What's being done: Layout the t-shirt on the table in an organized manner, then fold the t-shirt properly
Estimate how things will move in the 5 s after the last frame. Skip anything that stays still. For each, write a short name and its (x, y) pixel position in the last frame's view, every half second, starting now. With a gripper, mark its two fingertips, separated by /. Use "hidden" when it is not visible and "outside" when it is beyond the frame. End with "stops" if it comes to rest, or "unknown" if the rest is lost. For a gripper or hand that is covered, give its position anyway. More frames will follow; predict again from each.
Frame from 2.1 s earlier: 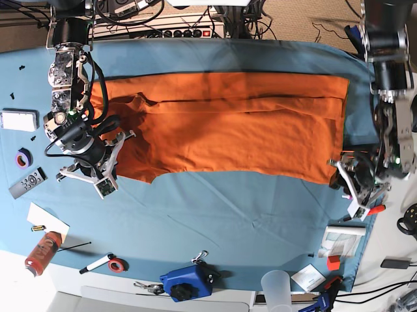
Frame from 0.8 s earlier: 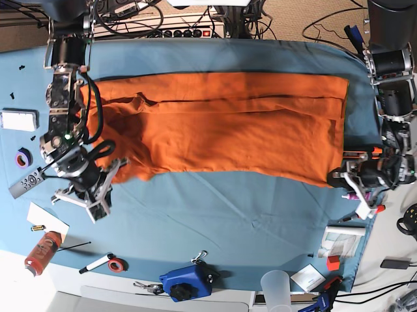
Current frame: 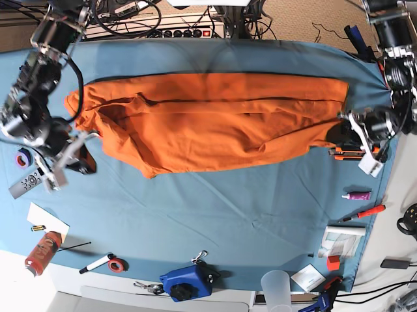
orange t-shirt: (208, 120) (203, 117) (203, 117) (203, 117) (205, 117) (202, 119) (203, 113) (204, 106) (199, 105) (194, 103) (193, 103)
robot's left gripper: (331, 144)/(330, 144) (347, 138)/(347, 137) (347, 138)/(346, 137) (346, 138)/(345, 138) (346, 138)/(345, 138) (346, 138)/(345, 138) (344, 130)/(343, 130) (342, 125)/(341, 124) (348, 124)/(347, 124) (341, 120)/(339, 120) (333, 115)/(321, 112)
robot's right gripper: (97, 164)/(96, 165) (72, 139)/(72, 140) (67, 140)/(57, 142) (104, 157)/(96, 158) (129, 149)/(124, 151) (122, 174)/(122, 175) (99, 164)/(98, 164) (82, 127)/(81, 127) (84, 99)/(83, 99) (86, 98)/(85, 98) (90, 93)/(82, 95)

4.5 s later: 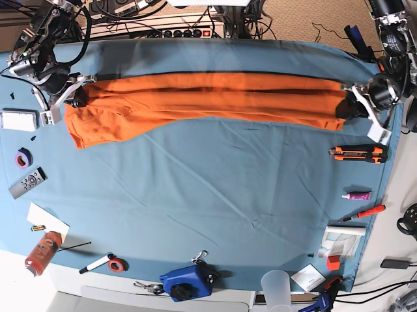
orange t-shirt: (194, 103) (193, 103) (192, 103) (223, 106) (232, 107) (233, 107) (233, 107) (232, 107) (231, 109) (230, 110) (220, 109)
robot's left gripper: (341, 120)/(339, 120) (333, 115)/(321, 112) (323, 109)/(321, 108) (358, 118)/(356, 118) (359, 119)/(357, 119) (379, 118)/(369, 117) (379, 114)/(370, 115) (385, 114)/(368, 115) (367, 103)/(364, 103) (357, 128)/(355, 128) (344, 120)/(341, 118)
robot's right gripper: (86, 98)/(85, 98) (90, 93)/(82, 95) (90, 94)/(82, 95) (89, 103)/(81, 104) (87, 116)/(78, 117) stops

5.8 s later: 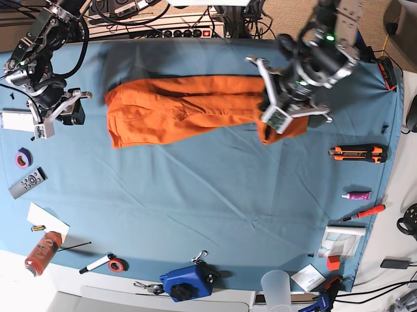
orange t-shirt: (200, 109) (195, 109) (193, 108) (191, 108) (190, 108) (191, 108) (191, 111) (165, 123) (138, 132) (151, 129) (164, 125)
robot's left gripper: (265, 118)/(262, 116) (216, 109)/(213, 106) (219, 122)/(199, 105) (266, 119)/(260, 116) (265, 112)/(260, 109) (264, 112)/(258, 109) (264, 112)/(258, 109) (244, 110)/(239, 107) (265, 125)/(258, 122) (325, 119)/(319, 118) (321, 118)/(315, 117)
robot's right gripper: (86, 116)/(77, 117) (86, 116)/(77, 117) (85, 118)/(77, 119) (92, 125)/(84, 126) (102, 119)/(87, 122) (114, 106)/(101, 107) (144, 104)/(137, 106) (90, 142)/(87, 142) (87, 155)/(84, 156) (148, 127)/(145, 129) (185, 108)/(177, 117)

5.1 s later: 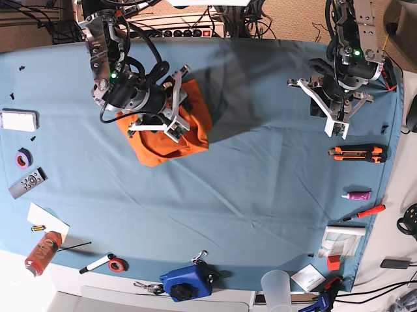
orange t-shirt: (166, 124) (167, 124) (167, 123) (168, 122) (168, 121) (168, 122) (168, 122) (166, 118) (163, 113) (226, 114) (232, 128)
robot's left gripper: (321, 118)/(315, 117) (321, 120)/(315, 119) (241, 127)/(235, 123) (177, 122)/(172, 117) (188, 112)/(183, 108) (200, 141)/(179, 124) (219, 127)/(195, 120) (198, 115)/(181, 115) (195, 109)/(189, 109) (259, 114)/(254, 111) (258, 152)/(256, 146)
robot's right gripper: (186, 103)/(177, 114) (195, 111)/(185, 124) (131, 151)/(131, 152) (133, 128)/(132, 128) (138, 125)/(138, 125) (134, 148)/(134, 148) (101, 148)/(101, 148) (95, 146)/(95, 146) (77, 153)/(76, 153) (66, 154)/(66, 154) (65, 152)/(64, 152)

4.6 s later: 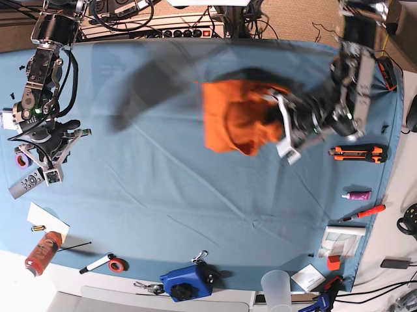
orange t-shirt: (242, 116) (230, 131) (222, 151) (222, 160) (223, 161) (223, 161) (223, 161) (223, 157) stops
robot's left gripper: (273, 125)/(268, 121) (250, 164)/(248, 157) (225, 195)/(223, 177) (254, 229)/(252, 226) (252, 224)/(252, 223) (317, 198)/(316, 198) (346, 166)/(345, 166) (343, 150)/(342, 150) (336, 109)/(335, 109) (344, 60)/(343, 60) (358, 12)/(357, 12)
robot's right gripper: (66, 153)/(65, 153) (64, 150)/(64, 150) (64, 148)/(64, 148) (68, 136)/(68, 136) (73, 140)/(73, 140) (162, 151)/(161, 151) (229, 162)/(228, 162) (224, 154)/(224, 154) (169, 124)/(168, 125) (153, 50)/(152, 50) (142, 4)/(142, 4)

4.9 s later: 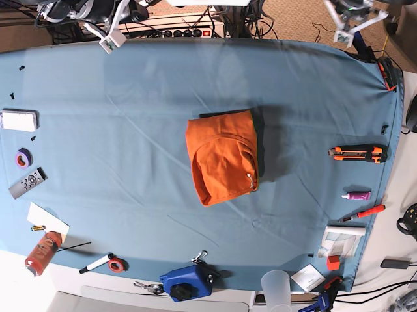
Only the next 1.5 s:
robot's left gripper: (354, 19)/(353, 19) outside outside outside
robot's right gripper: (146, 10)/(146, 10) outside outside outside

